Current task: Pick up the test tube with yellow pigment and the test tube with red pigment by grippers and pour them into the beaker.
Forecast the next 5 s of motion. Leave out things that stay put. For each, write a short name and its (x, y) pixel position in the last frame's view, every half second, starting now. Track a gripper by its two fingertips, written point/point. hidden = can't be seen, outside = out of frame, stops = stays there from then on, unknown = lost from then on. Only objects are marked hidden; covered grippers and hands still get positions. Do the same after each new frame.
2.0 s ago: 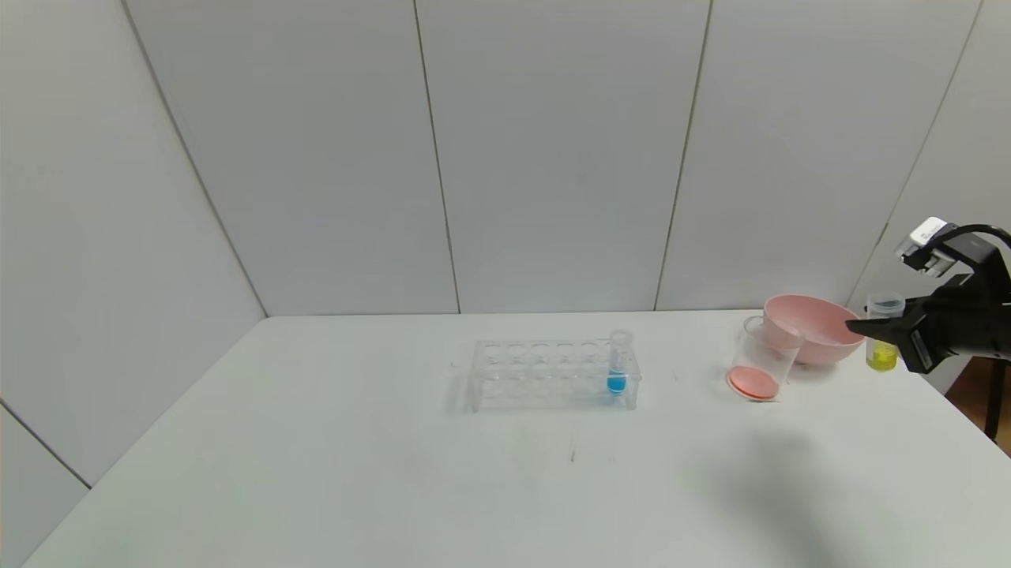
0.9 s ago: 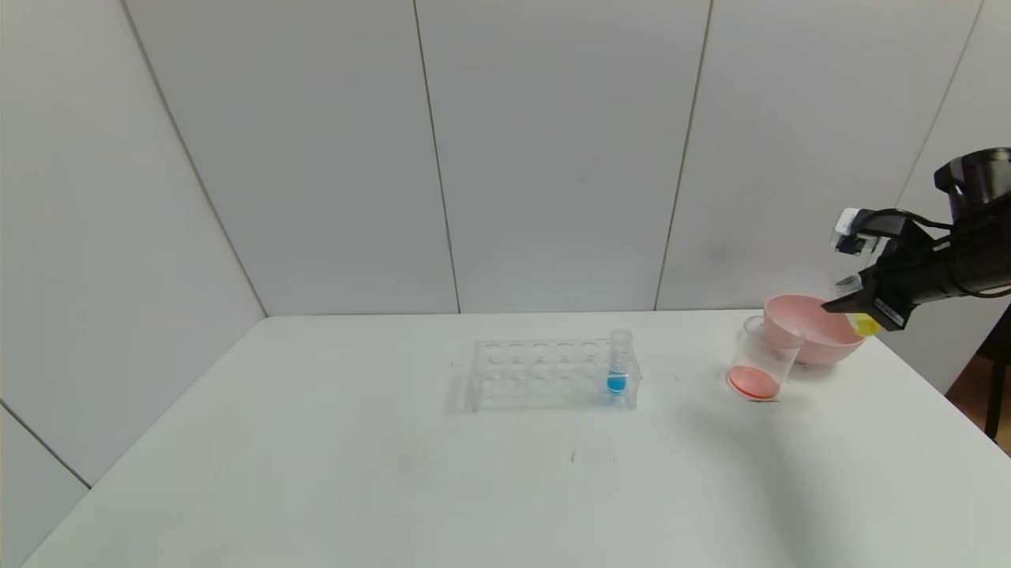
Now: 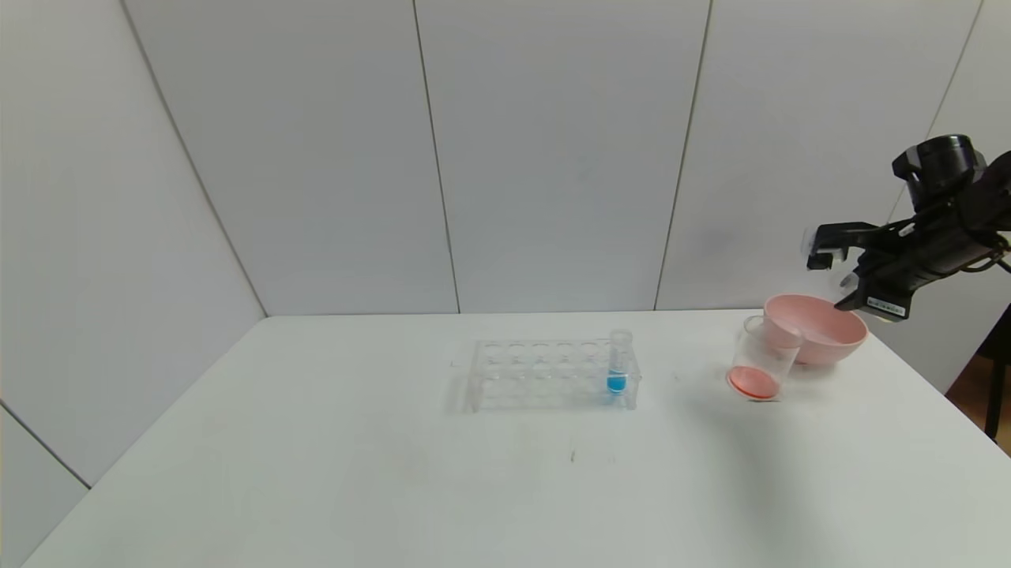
test tube with yellow pigment: (864, 295) (856, 302) (855, 307) (855, 311) (857, 304) (862, 295) (867, 287) (861, 283) (856, 267) (850, 252) (844, 243)
robot's right gripper: (839, 307)/(842, 290) (831, 316)/(833, 297) (829, 320)/(830, 301) (829, 322)/(829, 304) (834, 314)/(832, 295) (840, 309)/(835, 290) (849, 302)/(842, 283) (843, 301)/(836, 282) (813, 303)/(813, 284) (802, 268)/(814, 256) (822, 221)/(840, 217)

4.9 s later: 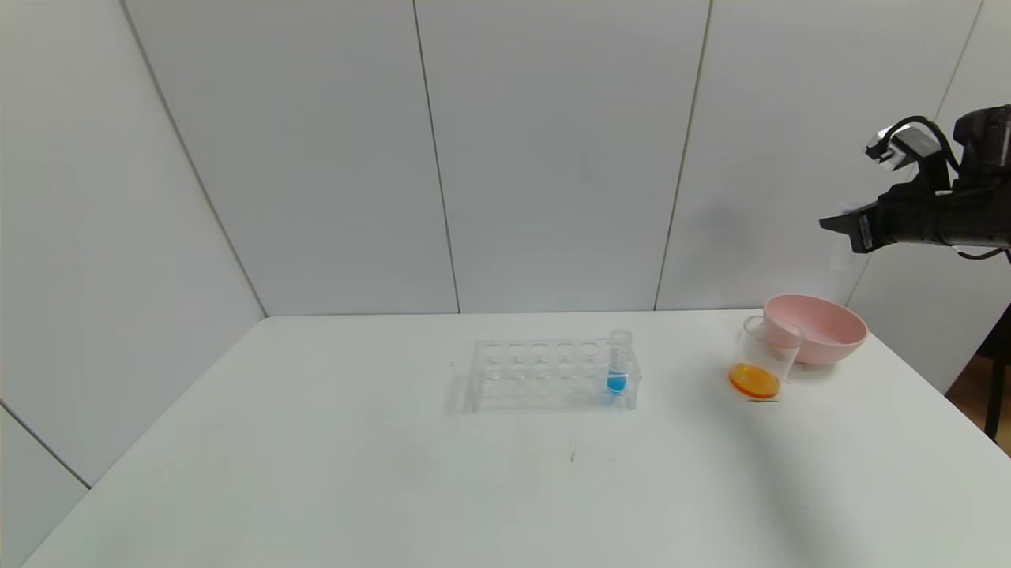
test tube with yellow pigment: (847, 238) (835, 257) (826, 293) (819, 303) (803, 315) (791, 322) stops
robot's right gripper: (821, 222)/(839, 215) (823, 241)/(840, 241) (820, 276)/(837, 276) (815, 282)/(832, 282) (805, 283)/(839, 284) (794, 273)/(842, 274) (786, 262)/(847, 259) (855, 280)/(932, 274) (1003, 294)/outside outside outside

